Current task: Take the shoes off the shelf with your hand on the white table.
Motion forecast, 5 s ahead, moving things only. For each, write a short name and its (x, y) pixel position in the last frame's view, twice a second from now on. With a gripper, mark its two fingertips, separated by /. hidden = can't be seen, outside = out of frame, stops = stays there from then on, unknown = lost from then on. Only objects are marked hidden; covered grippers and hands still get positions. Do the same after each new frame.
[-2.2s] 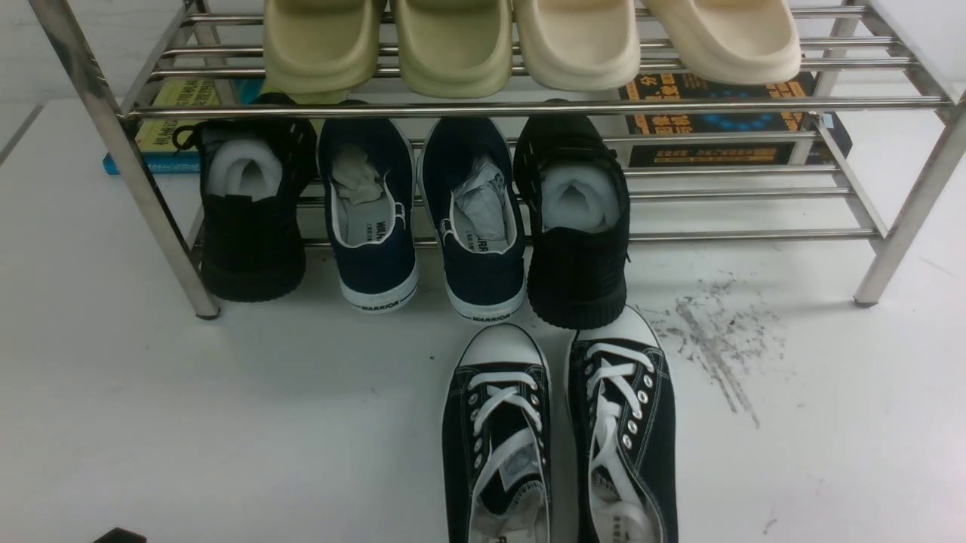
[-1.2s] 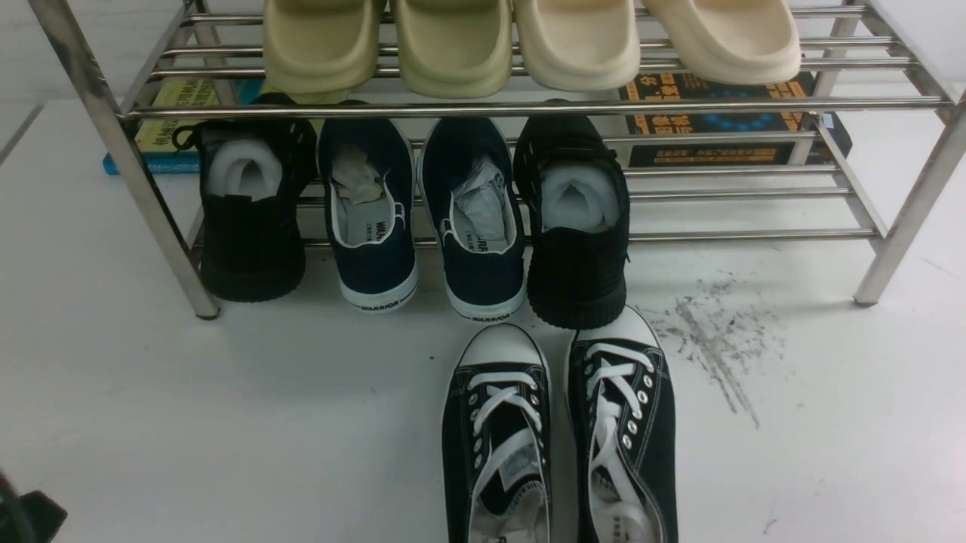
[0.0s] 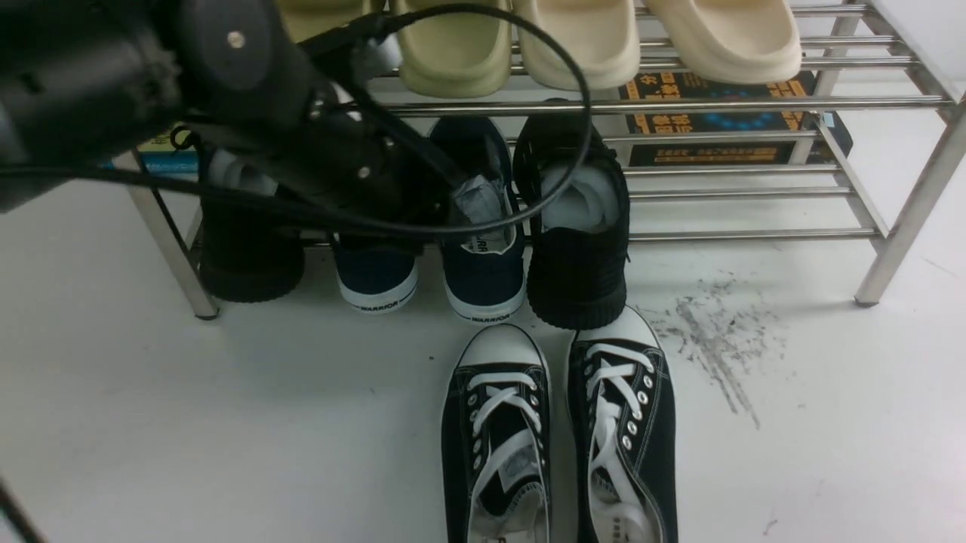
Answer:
navy slip-on shoe: (474, 216) (474, 216) (474, 216) (475, 224) (456, 262) (405, 327) (353, 391) (235, 439) (245, 446) (280, 443) (278, 443)
robot's left gripper: (427, 240)/(466, 229) (435, 222)/(482, 215) (438, 229)/(483, 224) (457, 231)/(462, 230) (440, 232)/(446, 231) (447, 276)/(454, 276) (286, 387)/(294, 386) outside (189, 495)/(196, 494) (221, 504)/(227, 503) (222, 534)/(228, 534)

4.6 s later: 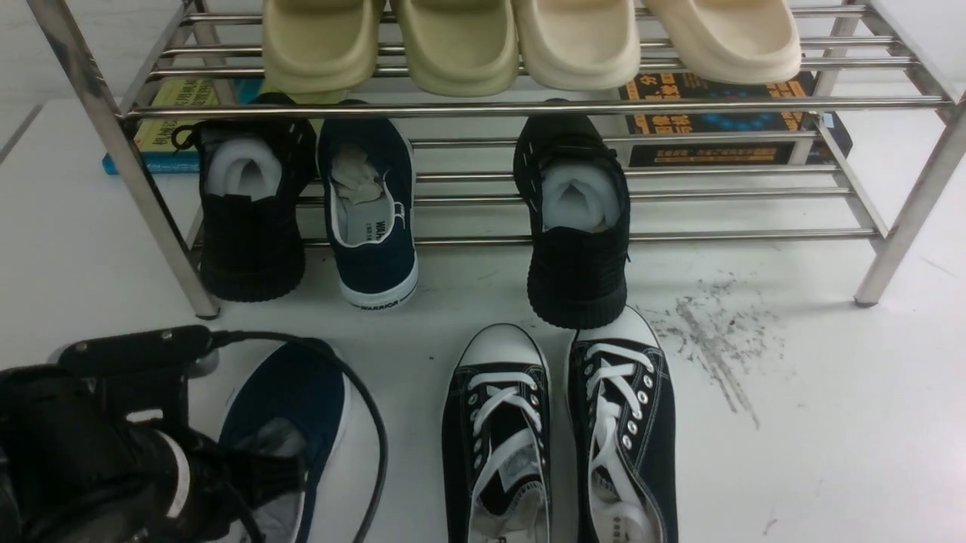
navy slip-on shoe: (368, 207) (368, 207) (368, 207) (368, 207) (368, 207) (368, 207) (368, 207) (368, 207) (381, 228) (403, 265) (408, 316)
robot's left gripper: (212, 501)/(219, 500) (223, 537)/(229, 536) (201, 541)/(252, 531) (139, 510)/(227, 495) (79, 459)/(134, 442) (277, 248)/(280, 247) (326, 215)/(360, 207) (321, 218)/(354, 210) (347, 232)/(351, 231) (383, 241)/(387, 240) (351, 361)/(355, 361)

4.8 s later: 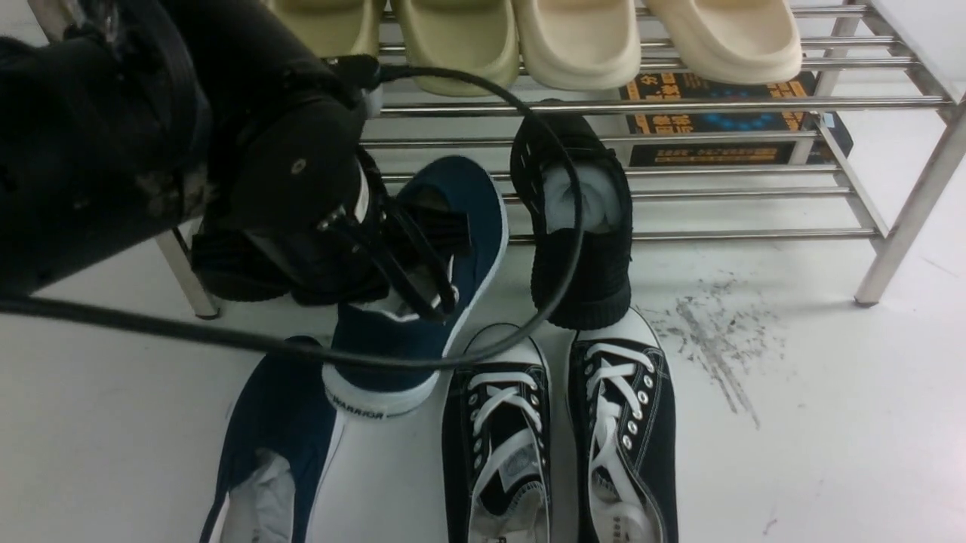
navy slip-on shoe: (417, 287) (395, 360) (373, 433) (379, 429) stops
robot's left gripper: (364, 285)/(368, 285) (318, 412)/(322, 411) (327, 471)/(331, 470) (327, 488)/(337, 486) (323, 481)/(373, 470) (315, 330)/(330, 327) (401, 369)/(402, 369) (438, 407)/(438, 407) (271, 295)/(271, 295) (69, 521)/(70, 521) outside

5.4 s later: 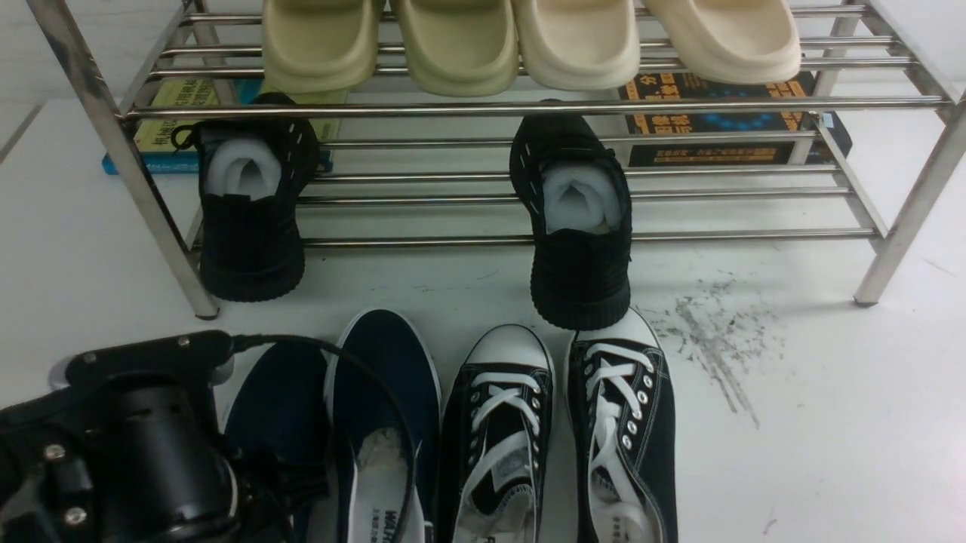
navy slip-on shoe: (270, 443) (270, 443) (266, 446) (247, 451) stops
robot's left gripper: (176, 527)/(248, 510) (204, 512)/(219, 509) (195, 530)/(202, 528) (176, 525)/(183, 523) (186, 519)/(223, 506) (148, 419)/(195, 409) (199, 522)/(199, 522) (258, 466)/(259, 466) (268, 498)/(271, 500) (89, 479)/(93, 480) outside

